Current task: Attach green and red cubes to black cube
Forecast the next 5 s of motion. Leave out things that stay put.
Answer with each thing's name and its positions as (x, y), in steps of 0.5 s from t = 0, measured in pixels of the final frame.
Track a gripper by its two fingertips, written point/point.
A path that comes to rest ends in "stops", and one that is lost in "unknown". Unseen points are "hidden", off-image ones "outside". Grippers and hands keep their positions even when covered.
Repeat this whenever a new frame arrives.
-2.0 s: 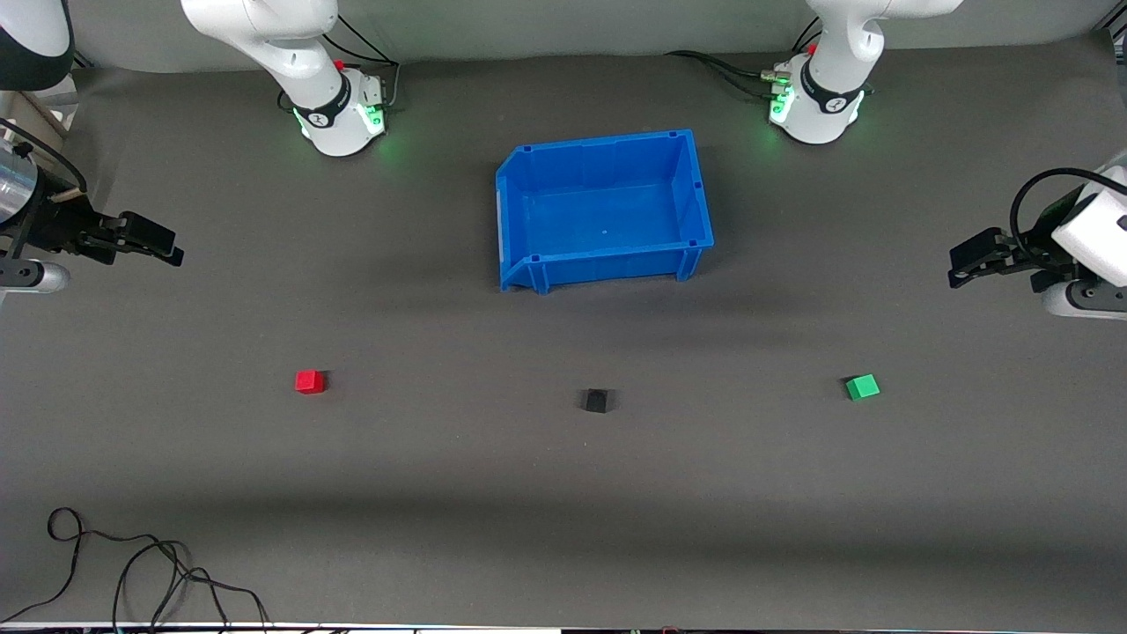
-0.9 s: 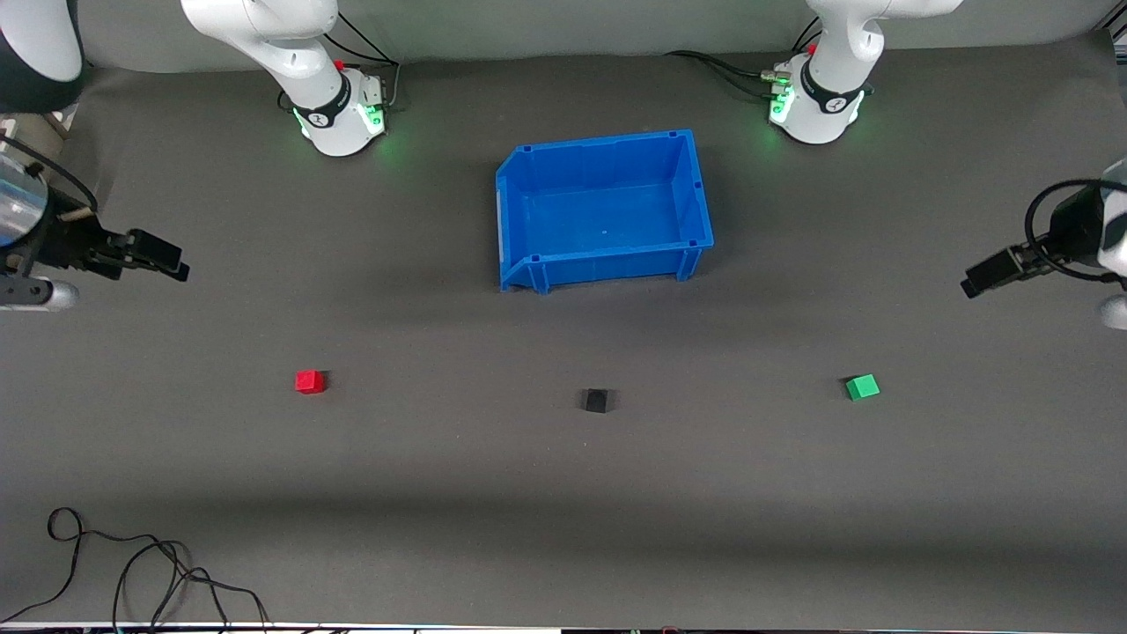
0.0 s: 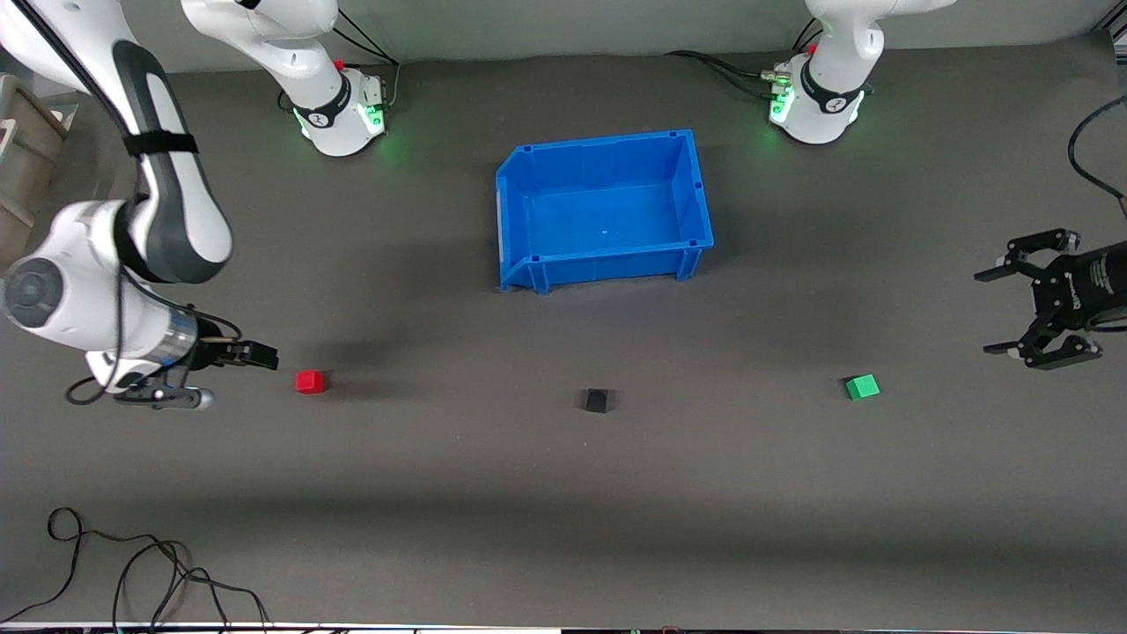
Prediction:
red cube: (310, 380) (310, 380) (310, 380) (310, 380) (309, 380) (308, 380) (307, 383) (309, 377) (366, 367) (454, 387) (500, 395)
green cube: (861, 387) (861, 387) (861, 387) (861, 386) (860, 384) (859, 381) (860, 390) (814, 395) (711, 397) (647, 405) (624, 403)
robot's left gripper: (987, 348)/(978, 281) (943, 388)/(932, 329) (916, 401)/(901, 349) (890, 404)/(872, 357) (875, 402)/(858, 357) (868, 396)/(856, 366) (870, 402)/(863, 382) (817, 409)/(815, 387) (706, 411)/(709, 391) (642, 421)/(644, 401) (616, 417)/(617, 397)
robot's right gripper: (224, 361)/(273, 364) (265, 371)/(308, 374) (280, 380)/(322, 384) (289, 382)/(319, 386) (291, 386)/(318, 389) (297, 390)/(314, 392) (296, 396)/(313, 398) (301, 382)/(317, 391) (363, 363)/(375, 381) (449, 379)/(455, 401) (509, 392)/(511, 414)

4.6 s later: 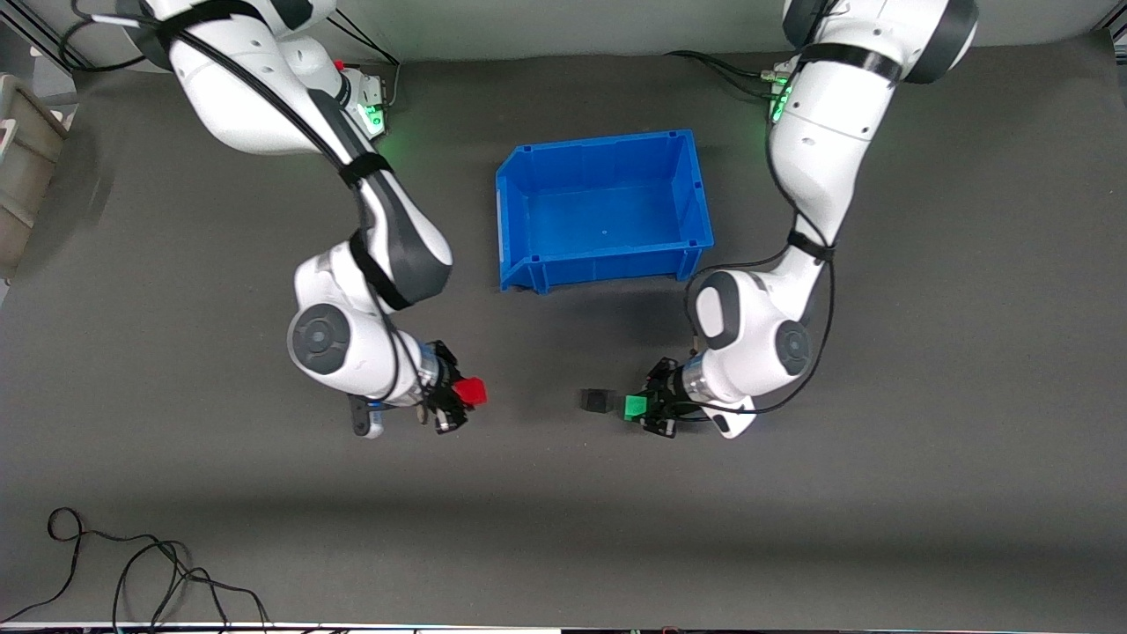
red cube: (470, 391) (507, 395) (544, 400) (555, 400) (558, 400) stops
green cube: (636, 407) (621, 402) (607, 397) stops
robot's left gripper: (635, 420)/(636, 400) (614, 415)/(615, 396) (606, 409)/(606, 390) (604, 413)/(604, 386) (644, 444)/(643, 397) (716, 445)/(724, 396) (817, 428)/(838, 380) (902, 376)/(944, 345) (936, 323)/(1001, 320) (968, 287)/(1039, 287) (955, 280)/(1029, 284)
robot's right gripper: (462, 385)/(466, 407) (521, 389)/(522, 410) (540, 393)/(540, 414) (550, 392)/(550, 412) (550, 395)/(551, 415) (551, 392)/(552, 421) (552, 394)/(553, 430) (489, 400)/(496, 441) (369, 339)/(392, 381) (220, 294)/(260, 323) (110, 279)/(166, 289)

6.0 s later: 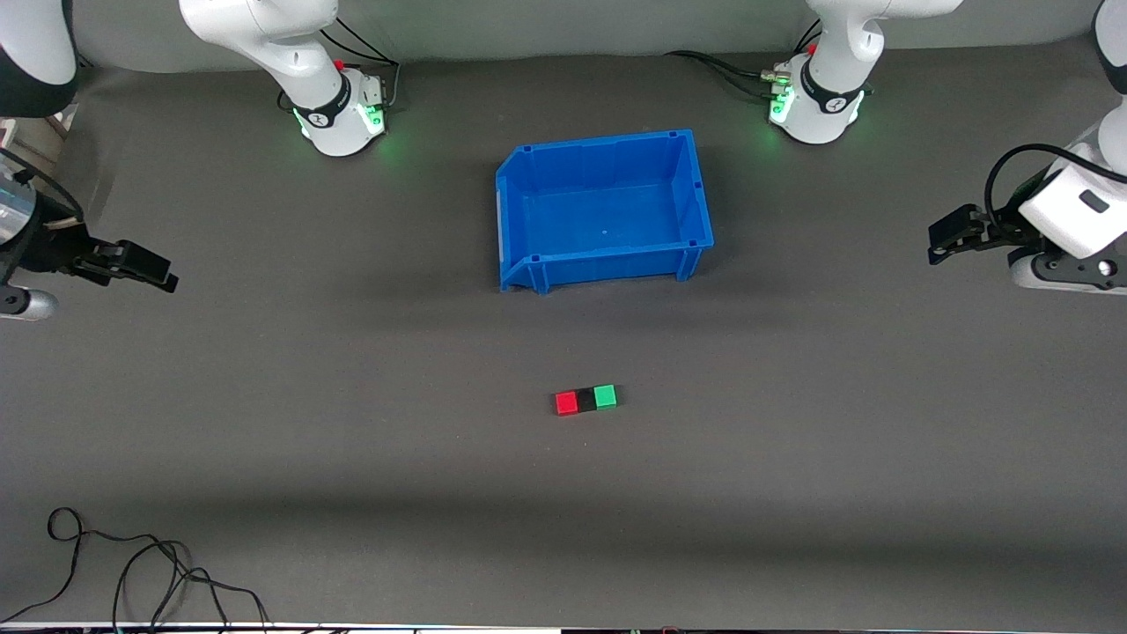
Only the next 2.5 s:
robot's left gripper: (934, 257)/(1008, 263) (943, 255)/(1017, 259) (951, 248)/(1026, 251) (957, 247)/(1034, 250) stops

